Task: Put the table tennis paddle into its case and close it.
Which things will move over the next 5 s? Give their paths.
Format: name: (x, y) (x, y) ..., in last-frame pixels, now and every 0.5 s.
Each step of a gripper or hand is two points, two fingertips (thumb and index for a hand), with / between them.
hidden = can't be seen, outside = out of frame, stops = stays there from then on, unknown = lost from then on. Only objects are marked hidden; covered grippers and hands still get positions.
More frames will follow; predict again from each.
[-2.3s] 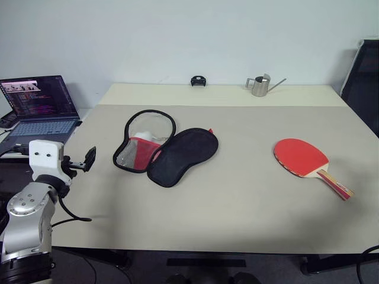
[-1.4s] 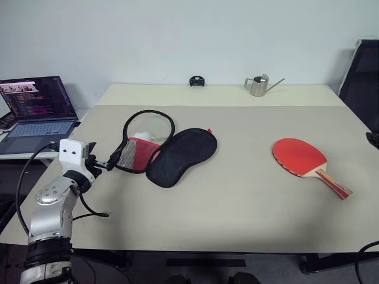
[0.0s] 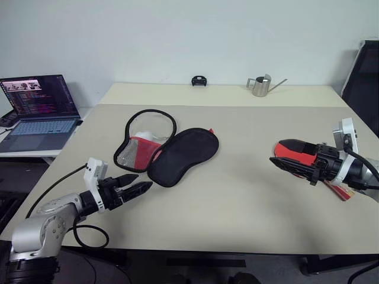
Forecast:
red and black paddle case: (165, 149) (168, 148) (173, 147) (178, 145) (187, 147) (208, 148) (221, 147) (224, 147) (224, 147) (222, 146) (219, 146)
red table tennis paddle: (307, 163) (310, 165) (315, 168) (315, 168) (314, 167) (314, 167) (314, 167) (313, 166) (312, 166) (310, 165) (309, 164)
white zipper charm: (143, 138) (147, 137) (152, 136) (153, 135) (160, 135) (179, 134) (191, 134) (194, 134) (194, 134) (192, 134) (189, 134)
left gripper: (139, 175)/(153, 182) (146, 169)/(157, 174) (156, 165)/(162, 167) (165, 166)/(169, 168) (178, 171)/(180, 173) (198, 170)/(200, 172) (211, 170)/(216, 174) (203, 175)/(211, 184) (182, 164)/(191, 178) (176, 151)/(183, 166) (170, 138)/(176, 154)
right gripper: (278, 141)/(269, 159) (272, 144)/(264, 164) (265, 147)/(258, 169) (262, 148)/(256, 171) (263, 148)/(257, 171) (264, 149)/(258, 171) (267, 148)/(260, 171) (270, 149)/(261, 170) (269, 152)/(259, 169) (258, 157)/(247, 169) (246, 162)/(236, 170)

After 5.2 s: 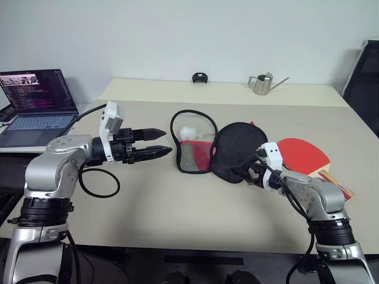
red and black paddle case: (219, 146) (216, 146) (214, 146) (214, 147) (218, 155) (222, 161) (225, 159) stops
left gripper: (167, 133)/(173, 149) (166, 133)/(172, 149) (165, 134)/(171, 150) (166, 136)/(173, 152) (178, 140)/(183, 158) (189, 143)/(192, 162) (190, 143)/(193, 161) (191, 143)/(194, 161) (194, 143)/(197, 162) (201, 144)/(203, 164) (205, 144)/(208, 164)
right gripper: (242, 164)/(231, 170) (234, 168)/(228, 172) (223, 170)/(220, 172) (230, 171)/(227, 172) (245, 175)/(242, 177) (256, 177)/(253, 179) (261, 172)/(257, 175) (271, 164)/(257, 172) (298, 164)/(282, 170) (323, 163)/(305, 171) (331, 167)/(313, 176)

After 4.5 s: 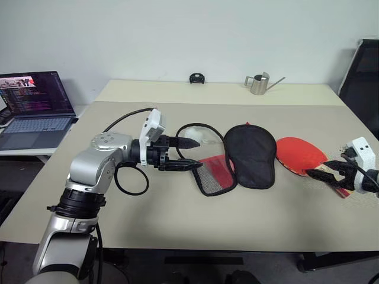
red table tennis paddle: (305, 162) (305, 162) (305, 162) (302, 152) (297, 139) (282, 131) (265, 141) (252, 149) (250, 150) stops
left gripper: (201, 144)/(203, 164) (205, 144)/(208, 164) (205, 144)/(207, 164) (202, 144)/(205, 164) (198, 144)/(202, 163) (195, 144)/(199, 163) (194, 143)/(199, 163) (194, 144)/(198, 163) (194, 145)/(199, 164) (193, 146)/(198, 165) (189, 146)/(194, 164)
right gripper: (323, 163)/(305, 171) (331, 167)/(313, 176) (326, 170)/(311, 179) (319, 164)/(309, 169) (310, 154)/(303, 157) (293, 147)/(286, 149) (275, 155)/(268, 157) (260, 161)/(253, 164) (258, 163)/(250, 166) (260, 161)/(247, 165) (266, 157)/(251, 160)

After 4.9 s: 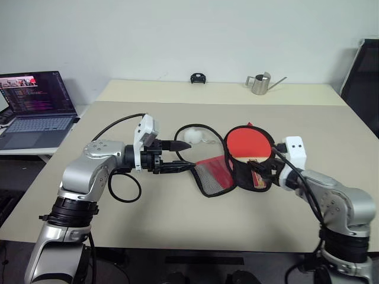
red and black paddle case: (226, 158) (226, 158) (226, 158) (226, 158) (228, 158) (246, 154) (253, 157) (253, 157) (253, 157) (251, 157) (246, 156)
left gripper: (192, 146)/(196, 165) (179, 145)/(187, 162) (160, 141)/(174, 153) (158, 151)/(171, 161) (180, 154)/(192, 165) (216, 133)/(227, 146) (241, 133)/(253, 146) (211, 131)/(220, 144) (195, 124)/(204, 143) (192, 123)/(200, 143) (191, 123)/(199, 143)
right gripper: (265, 159)/(248, 162) (271, 151)/(263, 153) (275, 137)/(272, 140) (277, 143)/(275, 146) (283, 147)/(281, 149) (290, 146)/(288, 148) (294, 147)/(292, 149) (288, 150)/(279, 157) (282, 156)/(265, 163) (278, 158)/(259, 164) (270, 159)/(253, 164)

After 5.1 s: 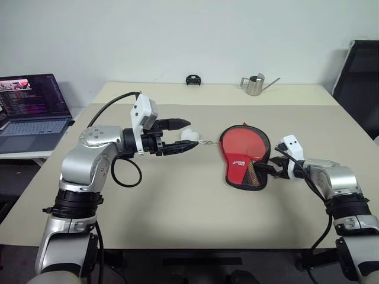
red and black paddle case: (245, 156) (242, 156) (240, 155) (230, 160) (223, 177) (216, 191) (218, 198) (219, 204) stops
red table tennis paddle: (245, 151) (242, 152) (240, 152) (230, 157) (222, 172) (216, 185) (218, 191) (219, 196) stops
white zipper charm: (190, 136) (188, 137) (186, 138) (185, 137) (189, 136) (192, 143) (192, 148) (192, 152) stops
left gripper: (191, 123)/(199, 143) (191, 124)/(198, 143) (183, 131)/(191, 150) (169, 151)/(175, 170) (170, 169)/(173, 189) (172, 183)/(173, 205) (173, 188)/(173, 211) (173, 191)/(172, 215) (176, 191)/(176, 215) (175, 178)/(179, 199) (169, 157)/(179, 173)
right gripper: (269, 159)/(252, 164) (265, 159)/(249, 164) (252, 162)/(248, 164) (240, 169)/(237, 171) (234, 185)/(231, 188) (226, 201)/(223, 203) (229, 206)/(226, 209) (233, 211)/(229, 215) (248, 196)/(235, 205) (246, 175)/(234, 191) (226, 174)/(217, 194)

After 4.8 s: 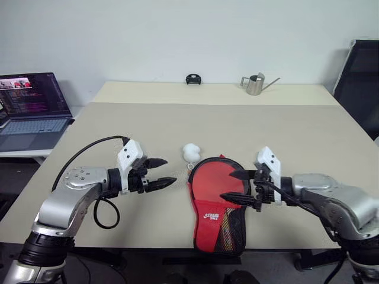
white zipper charm: (192, 153) (192, 153) (192, 153) (193, 153) (191, 155) (195, 151) (206, 143) (218, 137) hidden hidden (248, 156)
left gripper: (168, 162)/(177, 179) (170, 150)/(183, 164) (182, 145)/(196, 157) (192, 148)/(203, 157) (190, 151)/(198, 160) (193, 148)/(200, 156) (204, 141)/(210, 148) (216, 136)/(222, 142) (235, 137)/(241, 143) (245, 147)/(250, 152) (243, 153)/(248, 158)
right gripper: (229, 174)/(220, 195) (223, 173)/(212, 193) (219, 173)/(208, 191) (218, 173)/(206, 191) (219, 172)/(207, 190) (219, 171)/(207, 190) (219, 172)/(206, 191) (218, 175)/(204, 194) (217, 180)/(201, 198) (217, 183)/(200, 200) (216, 183)/(199, 201)
human hand: outside outside outside outside outside outside outside (2, 107)/(8, 121) (22, 120)/(35, 138) (41, 154)/(63, 169) (15, 135)/(41, 150)

